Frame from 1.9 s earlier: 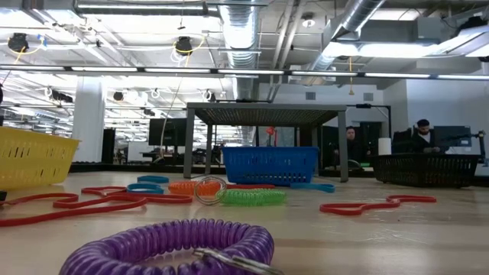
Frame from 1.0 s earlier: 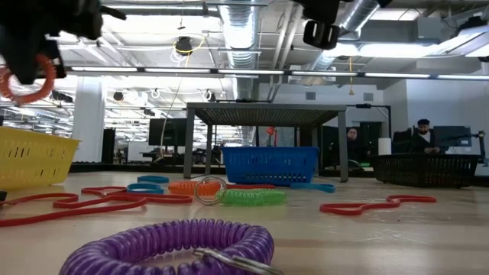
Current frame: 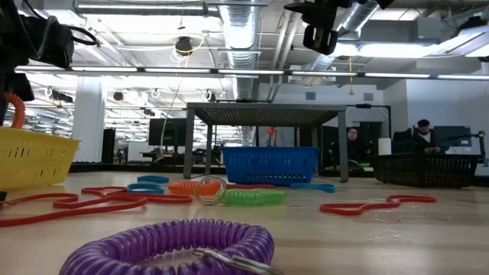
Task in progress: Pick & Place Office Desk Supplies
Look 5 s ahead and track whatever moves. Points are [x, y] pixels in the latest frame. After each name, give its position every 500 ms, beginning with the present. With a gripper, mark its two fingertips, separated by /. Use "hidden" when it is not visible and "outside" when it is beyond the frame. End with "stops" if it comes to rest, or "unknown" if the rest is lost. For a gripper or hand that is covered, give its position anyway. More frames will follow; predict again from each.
robot's left gripper: outside outside [83, 25]/outside outside outside outside outside outside outside outside outside
robot's right gripper: outside/[288, 4] outside/[288, 4] outside/[289, 3] outside outside outside outside outside outside outside outside

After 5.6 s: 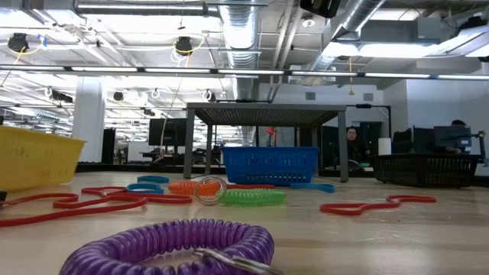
flat yellow and black package: [2, 196] hidden hidden [44, 158] [147, 57] [216, 32] [239, 60] [248, 88] [256, 115] [264, 137] [264, 138]
robot's left gripper: outside outside outside outside outside [196, 6]/[196, 6] [215, 33]/[215, 33] [237, 54]/[237, 54] [255, 86]/[255, 86] [248, 112]/[248, 112] [248, 114]/[248, 114]

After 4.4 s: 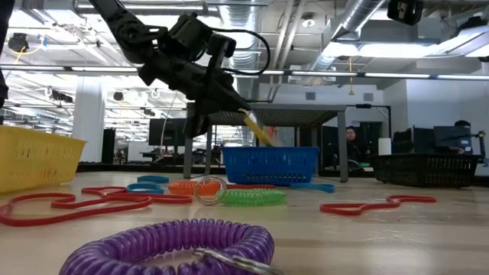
flat yellow and black package: [264, 137] [264, 138] [264, 138] [266, 139] [267, 139] [265, 142] [254, 149] stops
robot's left gripper: [248, 110]/[248, 110] [248, 114]/[248, 114] [249, 114]/[249, 114] [250, 114]/[252, 111] [249, 117]/[253, 108] [253, 102]/[256, 92] [258, 82]/[261, 71] [234, 40]/[233, 26] [166, 101]/[164, 96] [160, 147]/[159, 144] [155, 169]/[153, 169]

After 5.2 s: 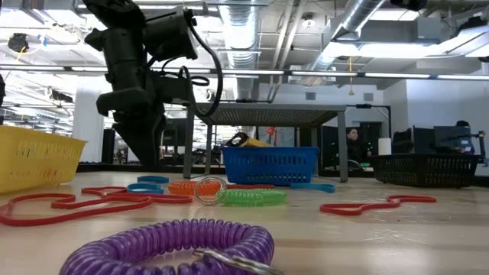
blue rubber band: [153, 180] [153, 180] [153, 180] [153, 180] [166, 126] [182, 59] hidden hidden hidden hidden hidden
robot's left gripper: [156, 169]/[154, 169] [156, 172]/[153, 173] [152, 179]/[150, 181] [149, 182]/[148, 183] [145, 170]/[145, 170] [183, 62]/[183, 62] outside outside outside outside outside

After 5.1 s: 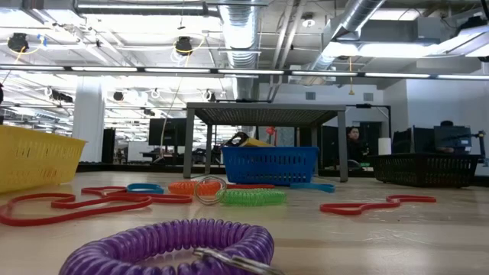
blue rubber band: hidden hidden hidden hidden hidden hidden hidden [387, 32] [405, 91] [426, 112] [425, 131]
robot's right gripper: outside outside outside outside outside outside outside [376, 37]/[376, 37] [396, 93]/[396, 93] [422, 118]/[422, 118] [427, 133]/[427, 133]

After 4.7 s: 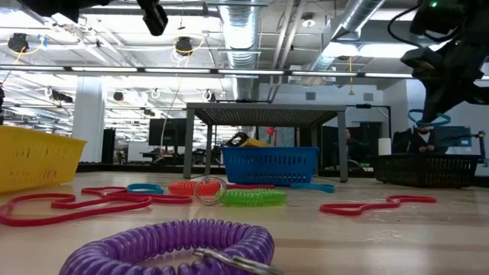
blue rubber band: [429, 118] [422, 142] hidden hidden hidden hidden hidden hidden hidden hidden hidden
long red rubber band: [376, 205] [376, 205] [376, 205] [376, 205] [376, 205] [376, 205] [376, 205] [369, 204] [367, 202] [381, 194] [357, 171]
robot's right gripper: [426, 123]/[426, 123] [422, 145]/[422, 145] [410, 147]/[420, 149] [394, 133]/[409, 141] [357, 51]/[357, 63] [376, 63]/[368, 75] [400, 158]/[384, 163] [418, 205]/[399, 206] [430, 210]/[412, 211] [416, 207]/[416, 207] [359, 109]/[359, 109]

